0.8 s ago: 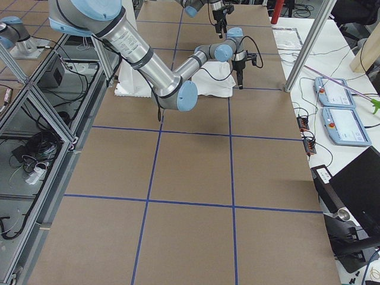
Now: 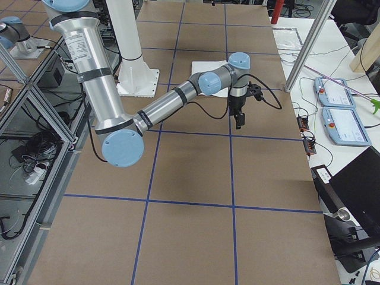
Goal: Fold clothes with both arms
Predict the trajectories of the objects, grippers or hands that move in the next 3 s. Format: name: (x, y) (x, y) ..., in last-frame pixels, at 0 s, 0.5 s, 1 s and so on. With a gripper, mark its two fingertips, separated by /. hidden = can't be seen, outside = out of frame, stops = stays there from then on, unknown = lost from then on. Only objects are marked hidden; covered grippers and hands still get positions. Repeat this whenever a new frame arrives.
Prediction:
robot's left gripper: (221, 0)/(214, 6) outside outside outside stops
robot's right gripper: (231, 117)/(238, 130) (211, 152)/(215, 169) (196, 169)/(196, 188) (194, 171)/(194, 191) stops

